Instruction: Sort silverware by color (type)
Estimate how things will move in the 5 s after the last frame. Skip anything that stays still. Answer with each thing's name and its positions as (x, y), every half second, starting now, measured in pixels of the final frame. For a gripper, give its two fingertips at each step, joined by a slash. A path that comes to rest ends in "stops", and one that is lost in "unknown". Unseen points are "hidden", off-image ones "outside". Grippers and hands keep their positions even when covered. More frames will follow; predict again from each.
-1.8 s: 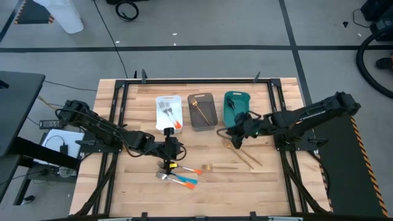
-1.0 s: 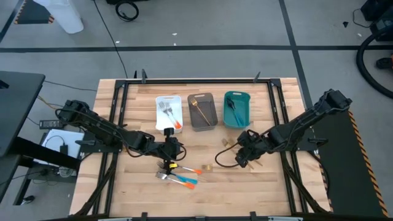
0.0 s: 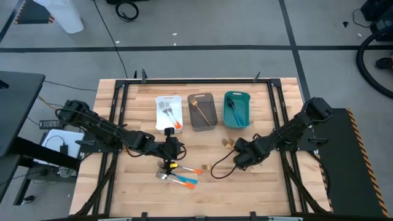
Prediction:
gold fork: (244, 152) (244, 152) (244, 152) (240, 149) (232, 142) (221, 129) (211, 115) (204, 105) (204, 108) (204, 113) (205, 114)
robot's right gripper: (245, 154)/(247, 151) (242, 152)/(243, 150) (242, 151)/(243, 150) (240, 149)/(241, 149) (227, 142)/(227, 141) (214, 130)/(215, 130) (200, 118)/(201, 118) (199, 104)/(199, 103) (199, 107)/(199, 106) (201, 111)/(202, 110) (201, 108)/(203, 105)

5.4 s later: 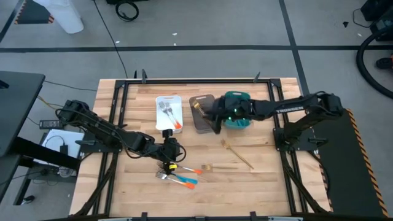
orange-handled fork: (183, 168) (183, 168) (183, 168) (183, 168) (183, 168) (183, 168) (183, 168) (182, 167) (180, 165) (174, 154) (169, 136)
robot's left gripper: (182, 147)/(183, 153) (181, 154)/(181, 160) (176, 169)/(176, 175) (184, 173)/(183, 179) (185, 169)/(184, 174) (184, 167)/(183, 172) (183, 164)/(183, 170) (182, 165)/(182, 168) (181, 167)/(181, 167) (172, 154)/(172, 155) (169, 133)/(169, 134)
robot's right gripper: (203, 117)/(204, 113) (204, 147)/(205, 143) (207, 156)/(208, 151) (211, 152)/(212, 148) stops

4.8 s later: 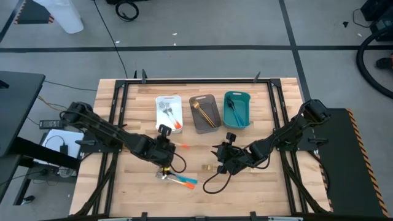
orange-handled fork: (170, 142) (168, 125) (167, 119) (166, 117) (167, 118) (167, 118) stops
robot's left gripper: (170, 141)/(170, 142) (167, 123)/(167, 124) (165, 115)/(165, 115) (168, 110)/(168, 111) (165, 114)/(165, 114) (167, 113)/(166, 114) (173, 111)/(170, 114) (183, 123)/(181, 127) (182, 137)/(181, 142) (181, 145)/(181, 150) (181, 149)/(181, 154)
robot's right gripper: (212, 151)/(213, 147) (212, 151)/(213, 147) (212, 151)/(213, 147) (212, 151)/(213, 147) (212, 151)/(213, 147) (212, 151)/(213, 147) (212, 151)/(213, 147) (213, 162)/(213, 158) (218, 171)/(217, 164) (216, 173)/(216, 165) (216, 170)/(215, 166)

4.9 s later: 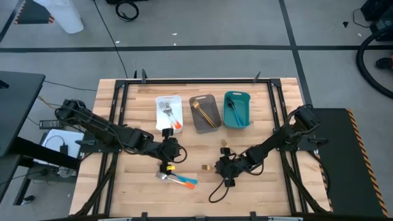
gold fork: (219, 168) (217, 163) (209, 141) (209, 120) (209, 112) (209, 107) (209, 111) (208, 114) stops
robot's right gripper: (216, 172)/(215, 166) (214, 162)/(214, 162) (205, 140)/(205, 139) (200, 117)/(201, 117) (201, 101)/(201, 101) (204, 103)/(204, 103) (200, 106)/(200, 105) (203, 108)/(203, 107) (204, 109)/(205, 108) (200, 111)/(202, 109) (196, 130)/(197, 126)

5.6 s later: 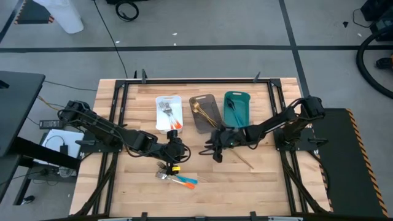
orange-handled fork: (176, 180) (176, 180) (176, 180) (176, 180) (176, 180) (176, 180) (176, 180) (175, 181) (173, 181) (169, 180) (163, 176)
robot's left gripper: (187, 151)/(188, 156) (187, 151)/(188, 156) (187, 151)/(188, 156) (184, 167)/(184, 172) (178, 182)/(177, 187) (180, 184)/(179, 190) (178, 183)/(177, 188) (176, 181)/(175, 185) (175, 184)/(175, 184) (169, 182)/(169, 182) (162, 175)/(162, 175)
robot's right gripper: (204, 147)/(205, 143) (211, 150)/(212, 147) (220, 149)/(221, 146) (225, 145)/(226, 141) (225, 143)/(226, 139) stops

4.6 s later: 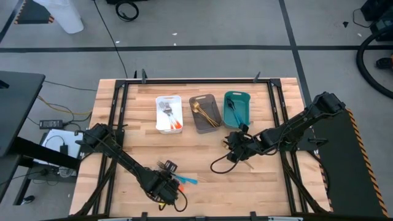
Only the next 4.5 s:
orange-handled fork: (168, 179) (162, 174) (159, 168) (160, 163) (162, 157) (164, 152) (165, 148) (167, 144) (168, 138) (168, 130)
robot's left gripper: (167, 180)/(167, 180) (162, 174)/(161, 174) (158, 167)/(158, 167) (154, 159)/(154, 159) (158, 153)/(157, 153) (164, 150)/(164, 150) (165, 146)/(165, 146) (166, 142)/(166, 142) (169, 138)/(169, 138) (169, 129)/(169, 129)

